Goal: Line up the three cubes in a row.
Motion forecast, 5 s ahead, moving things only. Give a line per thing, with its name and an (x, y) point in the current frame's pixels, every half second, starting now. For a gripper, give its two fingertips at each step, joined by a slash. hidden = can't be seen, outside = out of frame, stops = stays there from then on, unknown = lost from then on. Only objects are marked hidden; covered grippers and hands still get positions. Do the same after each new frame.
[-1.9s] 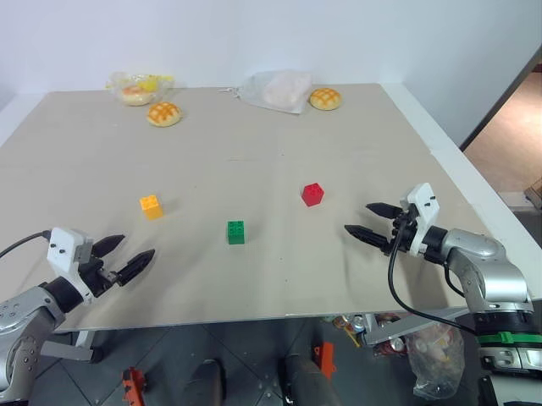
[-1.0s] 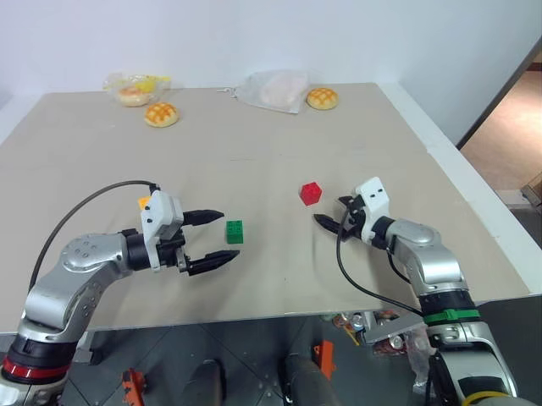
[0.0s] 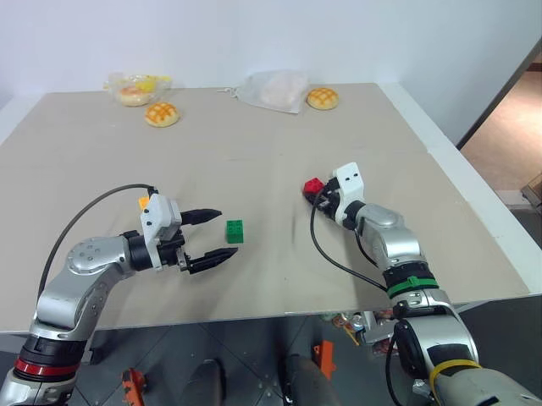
red cube: (314, 189) (313, 236) (302, 243) stops
green cube: (234, 231) (234, 231) (234, 231) (234, 231) (234, 231) (234, 231) (234, 232) (267, 239) (265, 241) (254, 242) (255, 245)
left gripper: (222, 212)/(238, 249) (199, 233)/(211, 266) (187, 242)/(199, 277) (187, 236)/(200, 270) (201, 223)/(214, 252) (223, 217)/(232, 246) (232, 224)/(237, 241) (266, 232)/(269, 247) (264, 233)/(267, 249) (254, 235)/(257, 250) (253, 238)/(257, 254)
right gripper: (324, 185)/(303, 192) (314, 230)/(307, 246) (303, 234)/(298, 254) (303, 231)/(304, 260) (317, 187)/(317, 219) (314, 184)/(312, 218) (317, 185)/(313, 218) (320, 185)/(314, 217) (327, 186)/(319, 218) (324, 185)/(317, 216) (324, 183)/(316, 214)

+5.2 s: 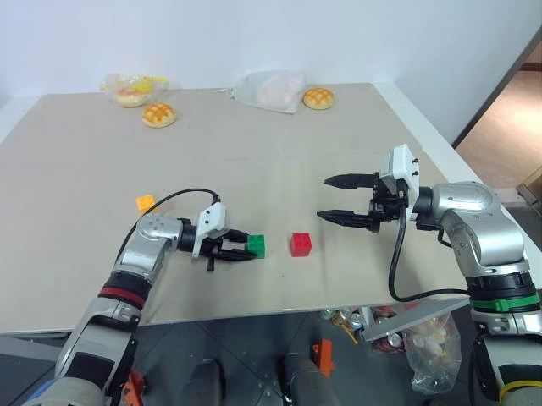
yellow cube: (149, 206) (149, 206) (149, 206) (149, 206) (149, 206) (149, 206) (149, 206) (150, 205) (163, 188) (187, 224) (206, 250)
left gripper: (254, 239)/(257, 255) (243, 231)/(246, 262) (176, 210)/(194, 233) (135, 212)/(169, 215) (130, 216)/(168, 217) (132, 213)/(171, 213) (136, 208)/(172, 208) (141, 205)/(172, 205) (152, 189)/(174, 190) (181, 223)/(194, 233) (204, 245)/(211, 263)
right gripper: (324, 182)/(316, 213) (324, 181)/(316, 212) (312, 172)/(304, 204) (297, 172)/(289, 204) (294, 178)/(287, 210) (293, 180)/(286, 213) (295, 183)/(287, 216) (295, 183)/(287, 216) (296, 184)/(289, 216) (307, 186)/(299, 218) (316, 189)/(308, 221)

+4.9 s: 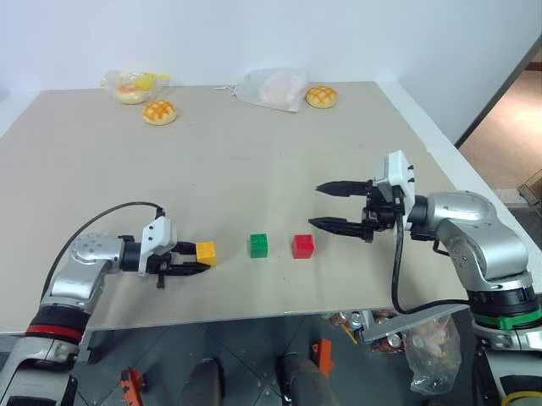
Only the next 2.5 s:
left gripper: (204, 250)/(211, 267) (209, 240)/(215, 261) (214, 233)/(219, 258) (208, 225)/(213, 255) (170, 216)/(180, 245) (135, 195)/(155, 218)
right gripper: (315, 189)/(307, 221) (321, 196)/(314, 228) (328, 206)/(321, 237) (330, 207)/(324, 238) (329, 201)/(323, 233) (334, 197)/(325, 225)

